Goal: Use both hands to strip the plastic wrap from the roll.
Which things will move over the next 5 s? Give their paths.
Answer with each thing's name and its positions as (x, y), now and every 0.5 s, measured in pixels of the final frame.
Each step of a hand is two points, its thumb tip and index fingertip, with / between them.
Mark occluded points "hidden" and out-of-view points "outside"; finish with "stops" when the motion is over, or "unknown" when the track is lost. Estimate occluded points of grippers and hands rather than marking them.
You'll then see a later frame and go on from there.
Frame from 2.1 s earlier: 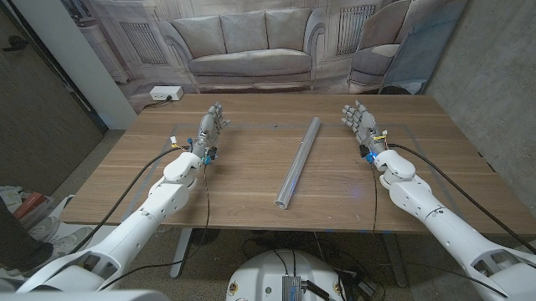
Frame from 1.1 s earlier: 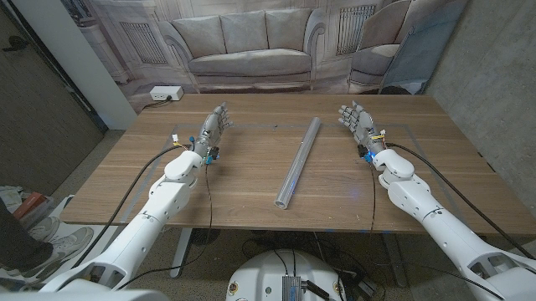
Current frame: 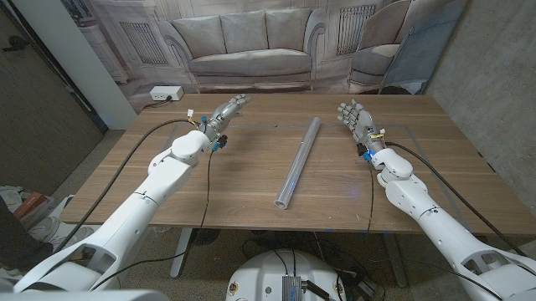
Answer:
left robot hand: (242, 115)/(249, 98) (254, 106)/(255, 95) (264, 102)/(261, 92) (272, 102)/(268, 91) (279, 103)/(274, 92) (286, 104)/(279, 93) (291, 107)/(279, 96) (296, 112)/(278, 99) (299, 117)/(279, 103) (302, 121)/(280, 106) (306, 124)/(282, 110)

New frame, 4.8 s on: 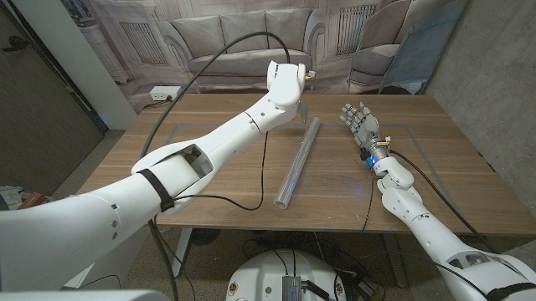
left robot hand: (305, 123)/(281, 108) (307, 126)/(282, 112) (310, 130)/(284, 117) (312, 135)/(285, 123) (314, 140)/(287, 129) (316, 144)/(288, 134) (314, 146)/(290, 137) (311, 146)/(291, 140) stops

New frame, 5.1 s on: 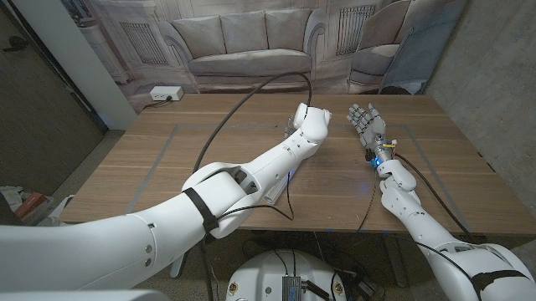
plastic wrap roll: (294, 160) (306, 154) (312, 141) (316, 134) (319, 131) (321, 123) (314, 117) stops
left robot hand: (309, 147)/(295, 141) (321, 143)/(309, 134) (325, 129)/(317, 121) (326, 121)/(318, 116) (324, 116)/(318, 116) (321, 107)/(317, 111) (315, 103)/(321, 108) (315, 103)/(326, 107) (310, 98)/(324, 100) stops
right robot hand: (369, 104)/(354, 105) (370, 104)/(354, 105) (369, 102)/(353, 103) (367, 100)/(352, 101) (366, 100)/(351, 101) (364, 99)/(349, 101) (364, 99)/(349, 100) (364, 98)/(349, 100) stops

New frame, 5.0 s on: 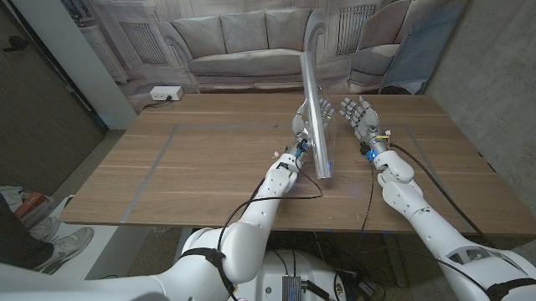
right robot hand: (360, 96)/(346, 99) (359, 95)/(345, 98) (358, 94)/(344, 97) (357, 94)/(344, 98) (352, 95)/(341, 103) (344, 96)/(338, 110) (338, 100)/(336, 116) (331, 109)/(331, 123) (322, 112)/(323, 126) (319, 111)/(319, 124) (316, 110)/(318, 121)

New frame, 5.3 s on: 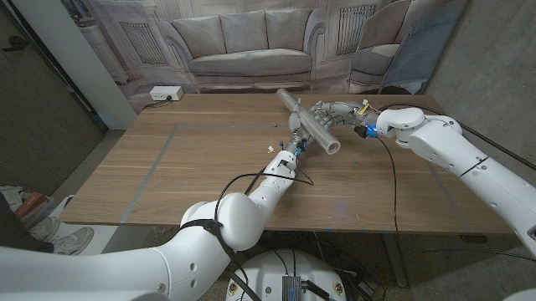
plastic wrap roll: (308, 120) (308, 122) (310, 121) (312, 120) (314, 119) (315, 117) (318, 115) (320, 115) (322, 117) stops
right robot hand: (314, 109)/(317, 120) (311, 112)/(314, 120) (312, 110)/(316, 117) (315, 107)/(318, 114) (318, 104)/(319, 112) (320, 101)/(320, 109) (325, 98)/(324, 105) (328, 95)/(329, 100) (334, 90)/(334, 96) (339, 84)/(338, 91) (341, 80)/(343, 86)

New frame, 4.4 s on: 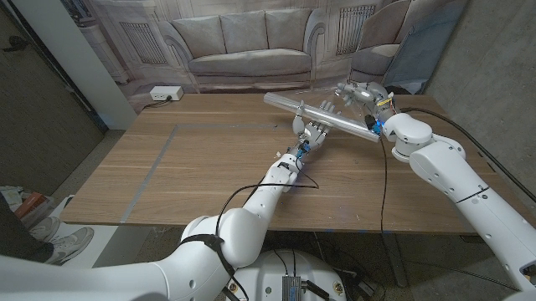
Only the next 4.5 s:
plastic wrap roll: (322, 117) (324, 117) (326, 117) (326, 116) (327, 116) (327, 112) (326, 109) (326, 105) stops
left robot hand: (302, 101)/(324, 101) (303, 102)/(325, 103) (303, 103)/(326, 105) (303, 102)/(326, 105) (303, 101)/(327, 105) (303, 99)/(325, 104) (304, 96)/(323, 104) (304, 94)/(321, 104) (309, 92)/(323, 102) (314, 89)/(326, 101)
right robot hand: (338, 85)/(337, 92) (340, 81)/(342, 87) (343, 76)/(348, 83) (345, 73)/(349, 79) (347, 69)/(351, 74) (349, 64)/(352, 70) (351, 60)/(353, 67) (352, 56)/(355, 63) stops

